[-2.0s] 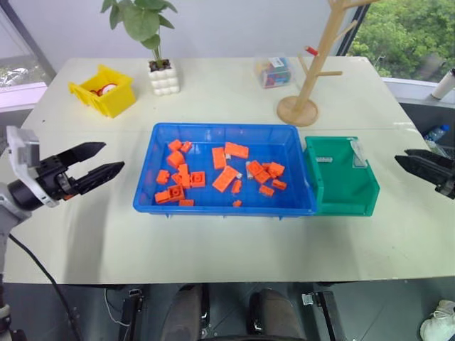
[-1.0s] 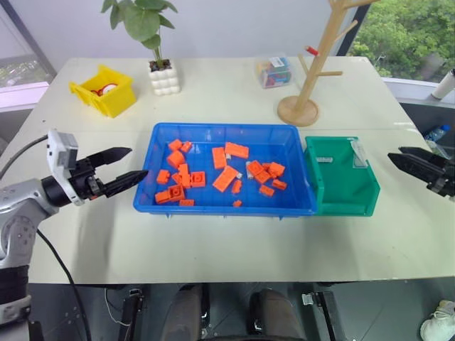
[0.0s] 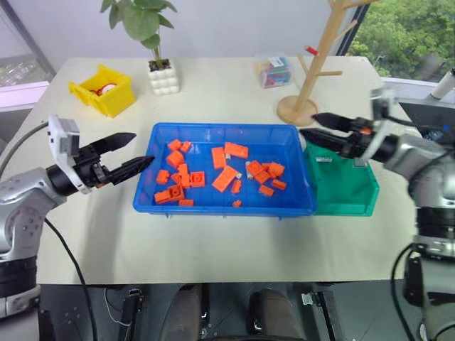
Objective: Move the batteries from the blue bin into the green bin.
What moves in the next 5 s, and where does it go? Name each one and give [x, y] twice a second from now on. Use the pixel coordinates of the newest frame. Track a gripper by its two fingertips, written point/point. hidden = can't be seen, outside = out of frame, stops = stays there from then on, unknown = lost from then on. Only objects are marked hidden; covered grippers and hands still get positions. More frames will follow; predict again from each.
grey battery: [233, 173] [233, 173] [233, 173] [232, 173] [231, 173] [230, 173] [230, 173] [230, 173] [230, 173] [229, 173] [246, 127]
large orange brick: [225, 178] [225, 178] [224, 180] [223, 182] [221, 184] [221, 185] [220, 185] [219, 184] [213, 183] stops
small orange brick: [236, 186] [236, 186] [236, 186] [236, 186] [236, 186] [235, 186] [235, 186] [239, 181] [244, 179] [247, 179] [247, 177]
left gripper: [136, 134]/[155, 157] [148, 146]/[165, 169] [151, 147]/[169, 170] [151, 147]/[170, 170] [151, 146]/[170, 169] [151, 146]/[171, 168] [152, 147]/[171, 169] [153, 148]/[170, 174] [153, 150]/[170, 178] [153, 151]/[171, 179] [165, 144]/[180, 173]
right gripper: [299, 131]/[311, 116] [248, 168]/[260, 150] [228, 175]/[237, 159] [226, 170]/[233, 159] [224, 164]/[228, 159] [225, 171]/[229, 158] [227, 183]/[234, 158] [226, 184]/[233, 159] [226, 184]/[233, 160] [227, 177]/[230, 167] [243, 131]/[247, 124]

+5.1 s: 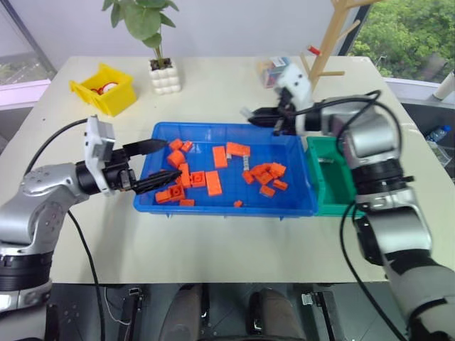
grey battery: [250, 116] [325, 135] [338, 160] [345, 173] hidden hidden hidden hidden hidden hidden [344, 172]
grey battery: [246, 163] [244, 163] [245, 163] [245, 163] [245, 163] [243, 166] [239, 178] [233, 203] stops
long orange brick: [237, 150] [237, 150] [237, 150] [237, 150] [237, 150] [236, 150] [235, 149] [238, 150] [236, 178] [236, 185] [235, 185]
small orange brick: [247, 177] [246, 177] [246, 177] [247, 177] [247, 177] [246, 180] [246, 190] [247, 203] stops
tiny orange brick: [237, 203] [237, 203] [237, 203] [237, 203] [237, 203] [237, 203] [230, 204] [202, 205] stops
left gripper: [168, 142]/[182, 172] [196, 134]/[204, 164] [191, 134]/[200, 163] [181, 134]/[191, 162] [166, 137]/[180, 165] [160, 141]/[175, 169] [156, 142]/[173, 170] [156, 140]/[173, 169] [154, 137]/[171, 166] [154, 132]/[172, 160] [151, 125]/[171, 154]
right gripper: [247, 120]/[251, 113] [321, 139]/[326, 132] [331, 154]/[346, 139] [297, 152]/[317, 131] [233, 151]/[249, 128] [224, 159]/[235, 140] [227, 153]/[233, 141] [229, 152]/[235, 141] [224, 180]/[232, 162] [216, 173]/[231, 151] [213, 154]/[232, 139]

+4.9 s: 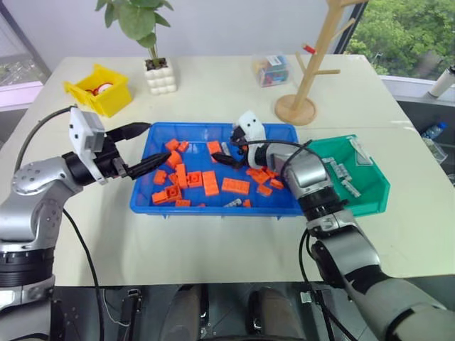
grey battery: [225, 149] [225, 149] [224, 148] [225, 148] [224, 147] [222, 141] [249, 110] [309, 112] [351, 151] [349, 182] [350, 202]
rectangular orange brick: [215, 151] [215, 151] [213, 151] [214, 149] [210, 150] [201, 150] stops
left gripper: [151, 124]/[171, 153] [150, 126]/[171, 154] [151, 126]/[172, 154] [151, 129]/[173, 157] [153, 129]/[173, 158] [156, 130]/[174, 158] [162, 123]/[178, 152] [186, 121]/[197, 150] [195, 125]/[203, 154] [191, 130]/[201, 158] [183, 131]/[195, 160]
right gripper: [211, 155]/[231, 139] [220, 152]/[237, 137] [216, 151]/[230, 138] [220, 148]/[235, 135] [215, 158]/[223, 146] [222, 145]/[226, 140] [250, 118]/[255, 113] [310, 122]/[316, 116] [347, 150]/[357, 142] [332, 136]/[355, 118] [297, 128]/[321, 99]

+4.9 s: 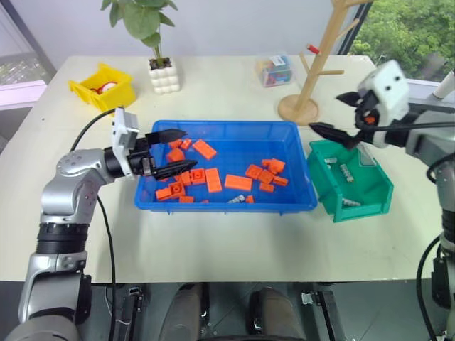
grey battery: [236, 200] [236, 200] [236, 200] [236, 200] [236, 200] [235, 201] [231, 199] [225, 199] stops
small orange brick: [249, 199] [249, 199] [249, 199] [249, 199] [250, 200] [250, 200] [257, 201] [258, 202] hidden hidden hidden
left gripper: [187, 133]/[198, 162] [165, 128]/[183, 156] [147, 140]/[166, 167] [153, 150]/[169, 181] [157, 152]/[173, 183] [162, 154]/[176, 184] [162, 153]/[176, 183] stops
right gripper: [309, 125]/[336, 97] [261, 143]/[273, 113] [248, 170]/[249, 136] [246, 193]/[238, 159] [247, 197]/[231, 168] [249, 202]/[224, 177] [240, 198]/[231, 186] [239, 197]/[231, 185] [240, 202]/[223, 186] [239, 203]/[219, 189] [240, 204]/[218, 194]

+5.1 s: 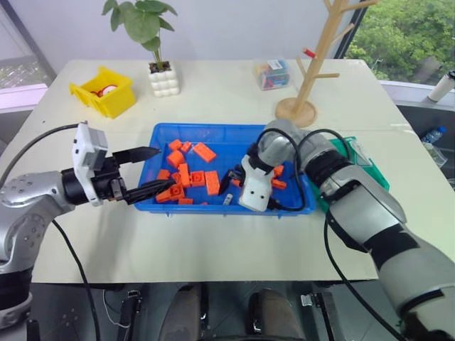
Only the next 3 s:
grey battery: [227, 200] [225, 202] [225, 203] [224, 202] [236, 153] [303, 119] [328, 164]
left gripper: [160, 150]/[176, 181] [161, 151]/[177, 182] [162, 170]/[176, 202] [166, 167]/[178, 200] [173, 156]/[186, 182] [198, 141]/[208, 170] [199, 138]/[209, 168]
right gripper: [240, 204]/[218, 195] [235, 205]/[215, 198] [229, 207]/[221, 205] [227, 206]/[220, 202] [236, 158]/[232, 154] [301, 124]/[300, 116] [330, 161]/[333, 141]

